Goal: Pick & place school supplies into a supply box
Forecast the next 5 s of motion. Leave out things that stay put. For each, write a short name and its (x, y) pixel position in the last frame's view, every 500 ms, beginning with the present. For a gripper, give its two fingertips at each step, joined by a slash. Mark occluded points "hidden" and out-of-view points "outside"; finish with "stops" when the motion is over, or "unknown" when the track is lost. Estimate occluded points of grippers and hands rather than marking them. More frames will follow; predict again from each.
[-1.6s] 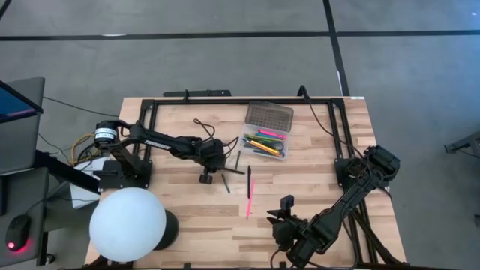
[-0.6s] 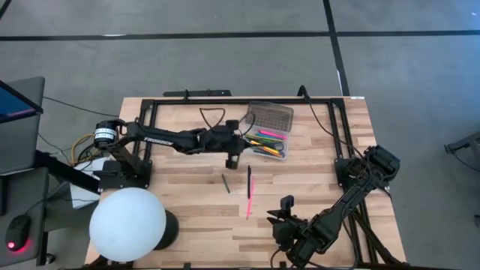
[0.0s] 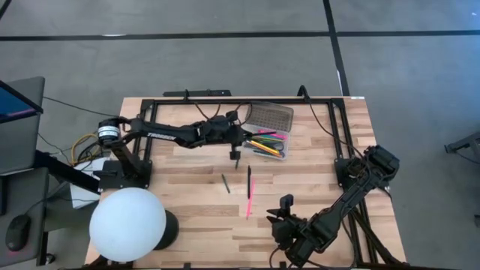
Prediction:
robot's left gripper: (252, 133)/(252, 135) (257, 132)/(257, 134) (253, 133)/(253, 135) (252, 133)/(252, 135) (239, 151)/(239, 153) (215, 173)/(214, 176) (209, 170)/(208, 173) stops
robot's right gripper: (267, 216)/(267, 210) (267, 214)/(267, 209) (267, 214)/(267, 209) (267, 214)/(267, 209) (264, 207)/(265, 201) (251, 199)/(251, 195) (249, 184)/(249, 179) (251, 184)/(251, 179) (250, 181)/(250, 176) (252, 181)/(251, 176) (260, 184)/(260, 179)

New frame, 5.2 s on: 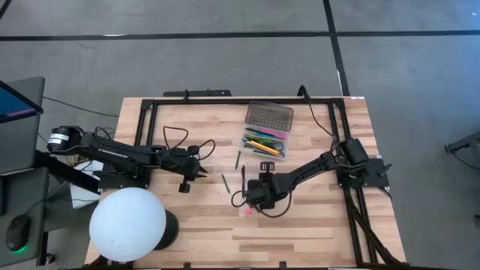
robot's right gripper: (262, 186)/(262, 182) (265, 189)/(265, 184) (258, 195)/(257, 190) (259, 207)/(257, 202) (259, 205)/(258, 200) (258, 204)/(257, 199) (260, 200)/(260, 196) (259, 199)/(259, 199) (260, 200)/(260, 199) (265, 201)/(265, 200) (265, 200)/(265, 200)

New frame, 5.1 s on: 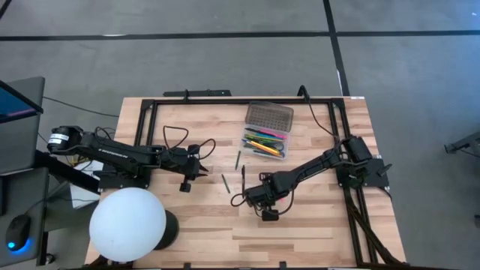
pink pen: (266, 201) hidden hidden (267, 157) (267, 148) (266, 142) stops
robot's left gripper: (209, 172)/(208, 175) (209, 172)/(208, 175) (209, 172)/(208, 174) (209, 172)/(208, 174) (209, 172)/(208, 174) (209, 172)/(208, 174) (209, 172)/(208, 174) (213, 172)/(212, 174) (227, 178)/(226, 180) (234, 185)/(232, 188) (231, 187)/(229, 189)
robot's right gripper: (265, 200)/(265, 200) (267, 197)/(267, 197) (269, 182)/(269, 182) (266, 154)/(266, 154) (268, 139)/(269, 139) (266, 139)/(268, 137) (255, 146)/(256, 143) (262, 162)/(262, 159) (275, 185)/(275, 181) (282, 201)/(282, 197) (283, 202)/(282, 198)

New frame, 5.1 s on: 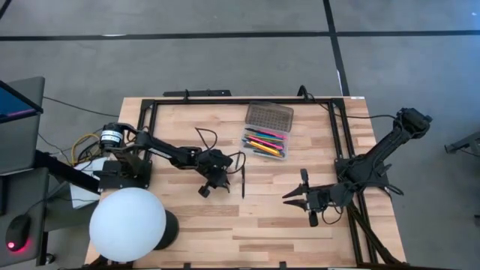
robot's left gripper: (230, 185)/(228, 188) (227, 183)/(226, 186) (225, 180)/(224, 181) (222, 180)/(221, 182) (218, 180)/(218, 182) (215, 180)/(214, 182) stops

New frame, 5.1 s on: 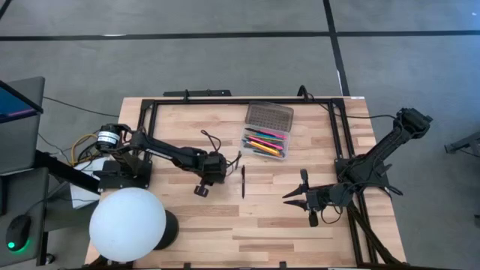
green crayon: hidden hidden hidden (235, 170) (254, 148) (260, 143) stops
robot's left gripper: (215, 180)/(214, 181) (217, 180)/(217, 182) (222, 182)/(222, 182) (236, 175)/(236, 175) (256, 148)/(256, 148) (258, 138)/(258, 138) (258, 136)/(257, 140) (257, 137)/(256, 142) (232, 154)/(231, 159) (218, 157)/(218, 161) (209, 150)/(209, 154)
robot's right gripper: (283, 202)/(282, 198) (283, 202)/(282, 198) (283, 202)/(282, 198) (282, 200)/(282, 197) (281, 198)/(280, 194) (281, 197)/(281, 194) (281, 197)/(281, 193) (277, 189)/(276, 186) (264, 179)/(264, 175) (241, 176)/(242, 173) (241, 178)/(243, 175)

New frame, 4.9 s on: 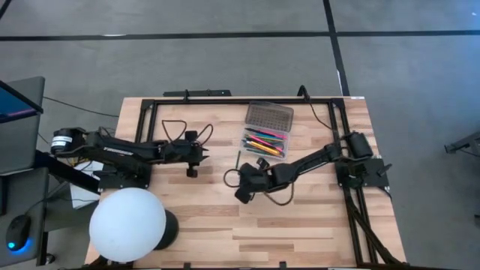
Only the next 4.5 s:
robot's right gripper: (240, 179)/(242, 176) (242, 178)/(245, 176) (243, 179)/(246, 176) (241, 183)/(247, 176) (237, 185)/(243, 177) (242, 185)/(247, 179) (245, 188)/(246, 187) (253, 197)/(254, 195) stops

